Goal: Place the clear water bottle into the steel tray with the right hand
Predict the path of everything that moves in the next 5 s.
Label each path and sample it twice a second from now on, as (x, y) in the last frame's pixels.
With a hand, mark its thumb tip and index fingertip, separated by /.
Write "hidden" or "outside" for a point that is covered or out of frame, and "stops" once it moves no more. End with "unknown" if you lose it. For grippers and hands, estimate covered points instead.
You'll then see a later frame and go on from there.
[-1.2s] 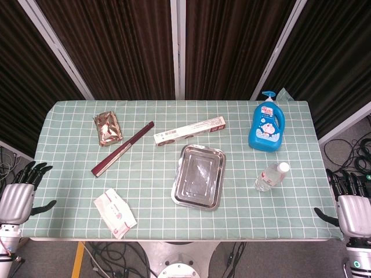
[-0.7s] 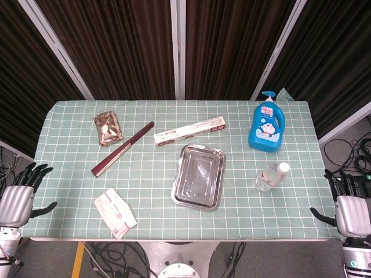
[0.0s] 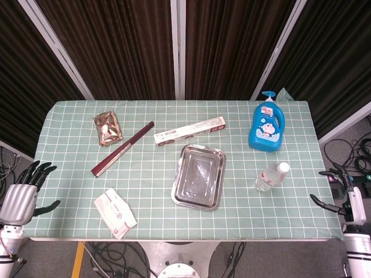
clear water bottle: (271, 177) (271, 177) (272, 177) (270, 177) (268, 175) (257, 167) (246, 159) (244, 158) (254, 153) (216, 166) (210, 165)
left robot hand: (60, 202)/(57, 167) (58, 199)/(55, 165) (55, 197)/(51, 163) stops
right robot hand: (311, 195)/(319, 173) (289, 186)/(295, 163) (269, 185)/(272, 162) (259, 182)/(261, 165) (256, 178)/(258, 169) (245, 171)/(246, 162) (234, 164)/(235, 155) (232, 162)/(234, 154) (241, 158)/(243, 148) (204, 172)/(205, 161) (198, 171)/(198, 160)

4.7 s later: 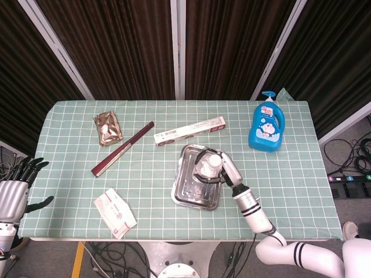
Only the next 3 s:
clear water bottle: (208, 168) (211, 163) (218, 162) (211, 161) (203, 164) (200, 171) (201, 170)
left robot hand: (53, 197)/(49, 163) (52, 196)/(48, 162) (52, 197)/(48, 162) (51, 197)/(46, 163) (46, 196)/(41, 161) (47, 196)/(41, 161) (49, 197)/(44, 162)
right robot hand: (195, 174)/(195, 163) (199, 169)/(201, 158) (206, 168)/(208, 157) (200, 167)/(201, 155) (193, 169)/(195, 153) (192, 179)/(190, 160) (200, 183)/(199, 151)

